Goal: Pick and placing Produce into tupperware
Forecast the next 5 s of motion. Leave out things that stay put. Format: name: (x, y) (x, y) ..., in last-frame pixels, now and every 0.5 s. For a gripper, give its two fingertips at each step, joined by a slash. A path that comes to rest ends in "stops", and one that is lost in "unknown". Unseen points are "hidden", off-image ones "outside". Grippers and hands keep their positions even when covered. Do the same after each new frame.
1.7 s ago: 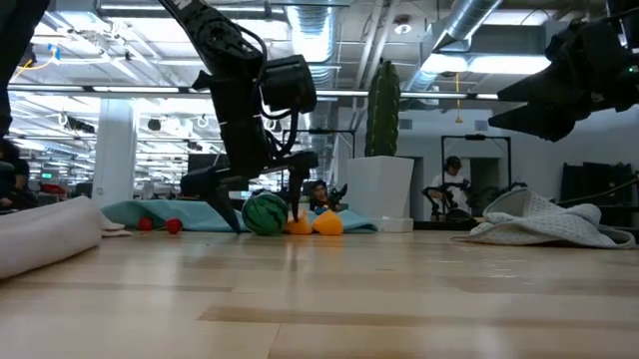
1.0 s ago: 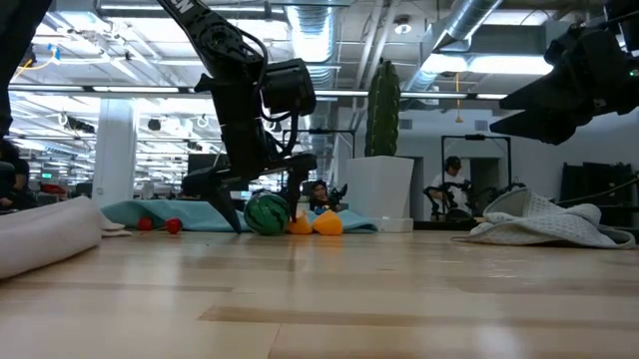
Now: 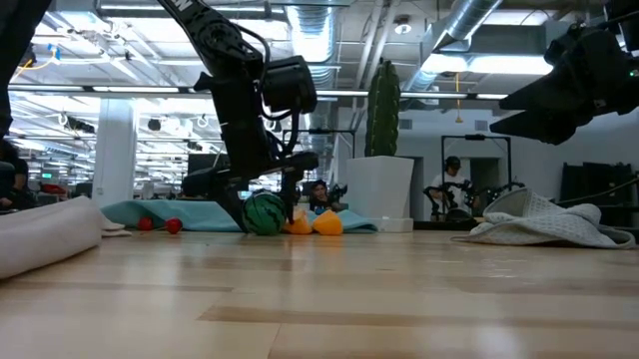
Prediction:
green toy watermelon: (264, 213) (306, 176) (348, 138) (401, 91) (471, 30) (543, 4) (616, 1) hidden hidden hidden hidden
robot's left gripper: (248, 233)/(288, 226) (276, 226)/(315, 215) (341, 194)/(380, 162) (403, 116)/(440, 44) (465, 62)/outside (593, 47)/outside outside outside outside outside outside
robot's right gripper: (500, 106)/(491, 129) (500, 106)/(491, 129) (500, 106)/(491, 129) (500, 106)/(491, 129) (501, 110)/(492, 132) (503, 120)/(494, 139) stops

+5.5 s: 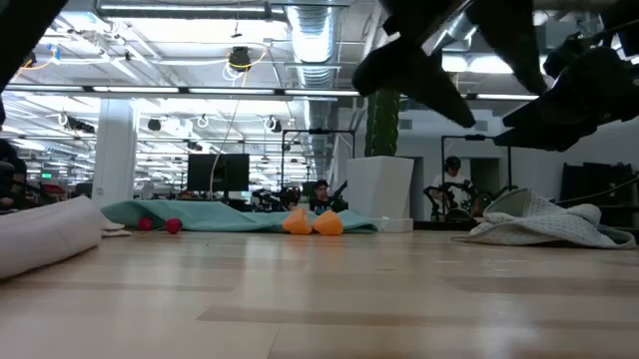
robot's left gripper: (475, 121)/(540, 88) (402, 166)/(440, 153) (349, 125)/(380, 113) (260, 117)/(277, 105) (182, 170)/(200, 164) (153, 204)/(174, 200) (149, 229)/(171, 228) (148, 233)/(169, 232) (154, 232)/(167, 231) (157, 240)/(164, 240) (165, 239)/(165, 239)

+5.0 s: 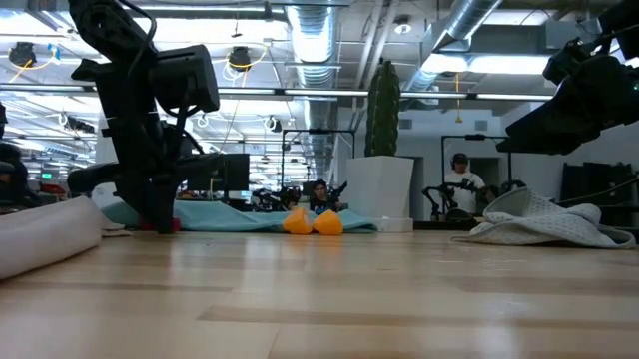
small red cherry: (173, 225) (236, 195) (300, 165) (348, 147) hidden hidden hidden hidden hidden hidden hidden
robot's left gripper: (165, 239)/(165, 239) (206, 212)/(206, 212) (279, 170)/(279, 170) (406, 127)/(406, 127) (563, 21)/(563, 21) outside outside outside (451, 144)/(457, 142) (377, 128)/(377, 128) (349, 142)/(349, 142)

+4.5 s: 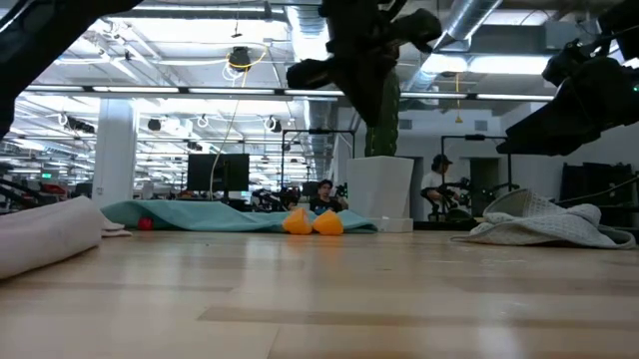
orange toy fruit piece: (327, 223) (327, 223) (327, 223) (327, 223) (327, 223) (327, 223) (328, 223) (331, 223) (345, 210) (385, 177) hidden
robot's left gripper: (374, 127)/(374, 127) (351, 145)/(352, 145) (331, 185)/(350, 184) (324, 182)/(355, 180) (307, 199)/(338, 198) (311, 221)/(341, 221) (310, 234)/(341, 234) (315, 233)/(335, 233) (329, 221)/(351, 221) (371, 189)/(400, 184) (500, 134)/(539, 109)

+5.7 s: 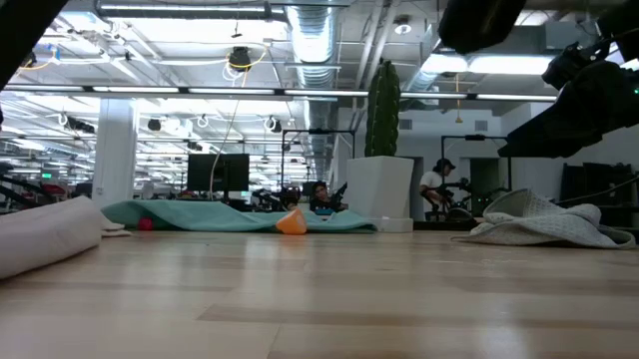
robot's left gripper: outside outside outside (415, 175)/(476, 155) (320, 186)/(364, 190) (347, 171)/(384, 164) (343, 140)/(371, 128) (430, 50)/(448, 25) (482, 13)/outside (465, 75)/(478, 48) (357, 159)/(381, 139)

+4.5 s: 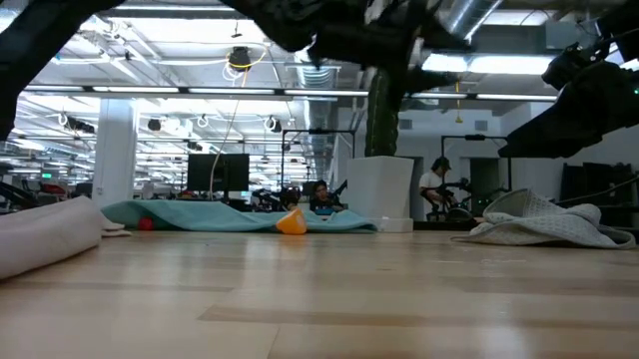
orange toy fruit piece: (292, 222) (292, 222) (292, 222) (292, 222) (292, 222) (292, 222) (295, 223) (309, 218) (357, 176) (424, 118) (532, 45)
robot's left gripper: (465, 75)/(478, 48) (357, 159)/(381, 139) (309, 186)/(343, 172) (285, 200)/(329, 190) (270, 218)/(316, 213) (272, 234)/(316, 232) (278, 235)/(307, 233) (294, 232)/(317, 229) (346, 196)/(370, 188) (414, 146)/(442, 128) (514, 91)/(557, 44)

